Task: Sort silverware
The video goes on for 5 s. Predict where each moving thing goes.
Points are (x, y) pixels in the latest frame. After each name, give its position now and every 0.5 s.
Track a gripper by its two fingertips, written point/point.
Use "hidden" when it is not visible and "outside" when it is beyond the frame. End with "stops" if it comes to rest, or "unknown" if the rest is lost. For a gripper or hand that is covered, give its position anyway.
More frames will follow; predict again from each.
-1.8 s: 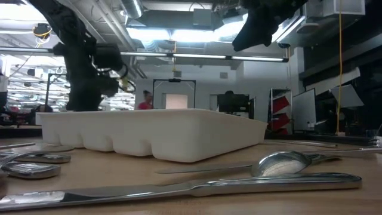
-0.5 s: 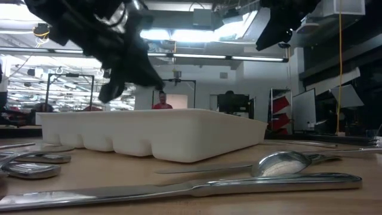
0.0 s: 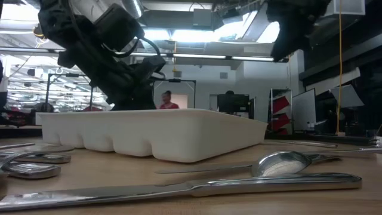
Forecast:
steel table knife: (353, 151) (353, 151) (353, 151) (353, 151) (353, 151) (353, 151) (353, 152) (354, 143) (326, 90) (214, 31) (143, 39)
robot's left gripper: (161, 129)/(161, 128) (165, 127)/(169, 123) (171, 106)/(174, 101) (173, 70)/(175, 63) (172, 70)/(174, 63) (167, 79)/(169, 72) (167, 78)/(170, 71) (166, 55)/(167, 47) outside (119, 14)/(118, 6) (110, 28)/(110, 21)
robot's right gripper: (273, 57)/(275, 62) (295, 60)/(295, 67) (331, 62)/(325, 71) outside/(371, 109) (379, 146)/(361, 140) (380, 164)/(364, 158) (377, 167)/(373, 165) (378, 148)/(374, 148) (354, 97)/(350, 99) (187, 31)/(190, 35) (121, 54)/(123, 58)

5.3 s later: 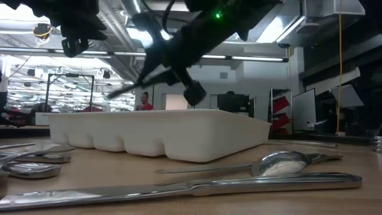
white cutlery tray: (159, 134) (159, 134) (159, 134) (159, 134) (159, 134) (159, 134) (159, 134) (153, 134) (150, 134) (150, 134) (144, 134)
steel table knife: (146, 83) (148, 98) hidden hidden hidden hidden hidden hidden hidden hidden hidden
steel utensil with curved handle: (22, 155) (22, 155) (22, 155) (22, 155) (22, 155) (22, 155) (22, 155) (22, 155) (22, 155) (22, 155) (14, 155)
robot's left gripper: (105, 38)/(105, 31) (105, 43)/(105, 37) (104, 45)/(104, 39) (104, 46)/(104, 40) (103, 56)/(104, 51) (104, 56)/(105, 52) (105, 57)/(107, 53) (105, 57)/(107, 53) (105, 57)/(107, 53) (105, 58)/(107, 53) (103, 60)/(105, 56)
robot's right gripper: (143, 82)/(146, 85) (152, 100)/(155, 103) (149, 102)/(155, 108) (142, 90)/(147, 96) (175, 78)/(181, 81) (192, 109)/(197, 110) (186, 121)/(192, 122) (173, 119)/(178, 119) (178, 112)/(182, 113) (173, 120)/(178, 121) (159, 112)/(164, 113)

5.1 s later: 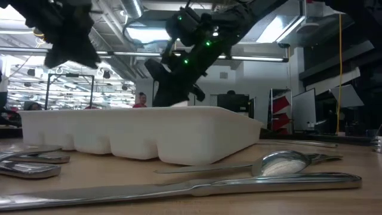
steel table knife: hidden hidden hidden hidden hidden hidden (111, 96) (124, 80) (142, 84) hidden hidden
robot's left gripper: (98, 67)/(100, 63) (97, 100)/(100, 99) (105, 124)/(108, 123) (108, 130)/(111, 130) (104, 139)/(106, 139) (109, 133)/(109, 133) (121, 101)/(122, 101) (138, 77)/(138, 76) (161, 90)/(162, 89) (159, 122)/(161, 119) (162, 109)/(167, 101)
robot's right gripper: (156, 105)/(161, 107) (155, 57)/(159, 60) (211, 12)/(214, 15) outside/(256, 2) (288, 29)/(290, 31) (303, 81)/(306, 82) (319, 112)/(323, 112) (310, 116)/(316, 116) (306, 116)/(312, 116) (303, 115)/(309, 115) (297, 117)/(305, 118)

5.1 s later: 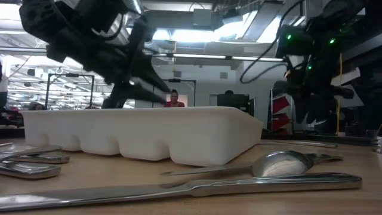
steel table knife: (301, 143) (301, 143) (301, 143) (296, 142) (288, 138) (275, 128) (256, 112) (230, 94) (213, 77) (211, 78) (208, 73)
robot's left gripper: (164, 99)/(168, 92) (167, 70)/(169, 62) (167, 70)/(169, 62) (167, 70)/(169, 62) (167, 70)/(169, 62) (167, 70)/(169, 62) (167, 55)/(168, 47) (167, 56)/(169, 48) (168, 67)/(171, 60) (170, 69)/(175, 57) (189, 70)/(194, 58)
robot's right gripper: (299, 122)/(308, 122) (298, 142)/(306, 141) (303, 149)/(308, 149) (303, 148)/(305, 148) (289, 139)/(291, 139) (274, 127)/(276, 128) (254, 110)/(256, 111) (229, 91)/(231, 93) (210, 74)/(211, 76) (209, 76)/(211, 78) (206, 72)/(207, 74)

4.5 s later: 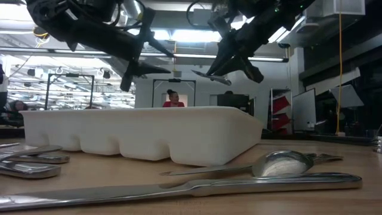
steel table knife: (211, 78) (208, 73) (208, 73) (208, 74) (205, 74) (178, 73) (137, 87) (130, 105) hidden hidden hidden
robot's left gripper: (170, 69)/(175, 57) (189, 70)/(194, 58) (200, 73)/(205, 62) (204, 76)/(207, 71) (206, 73)/(206, 73) (195, 66)/(195, 66) (142, 91)/(142, 91) (134, 109)/(134, 109) (133, 110)/(136, 107) (137, 93)/(142, 87) (148, 76)/(151, 72)
robot's right gripper: (209, 76)/(211, 78) (206, 72)/(207, 74) (206, 72)/(207, 74) (206, 72)/(208, 74) (206, 73)/(208, 74) (206, 64)/(207, 67) (209, 63)/(210, 66) (208, 67)/(209, 70) (208, 67)/(209, 70) (208, 66)/(209, 68) (209, 64)/(209, 67)

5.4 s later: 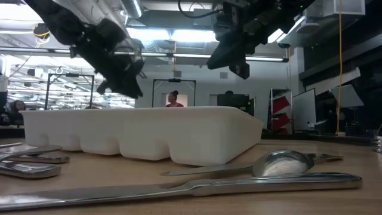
robot's left gripper: (138, 96)/(142, 94) (133, 120)/(138, 120) (140, 128)/(143, 128) (133, 136)/(135, 136) (124, 139)/(125, 139) (91, 138)/(93, 138) (75, 139)/(76, 139) (75, 138)/(78, 139) (73, 141)/(74, 142) (82, 132)/(83, 132) (94, 111)/(95, 110)
robot's right gripper: (209, 65)/(209, 67) (201, 55)/(202, 58) (200, 36)/(200, 38) (204, 40)/(204, 42) (205, 42)/(206, 44) (207, 44)/(208, 46) (208, 45)/(209, 47) (208, 45)/(209, 47) (208, 45)/(209, 47) (210, 47)/(211, 49) (213, 49)/(213, 51)

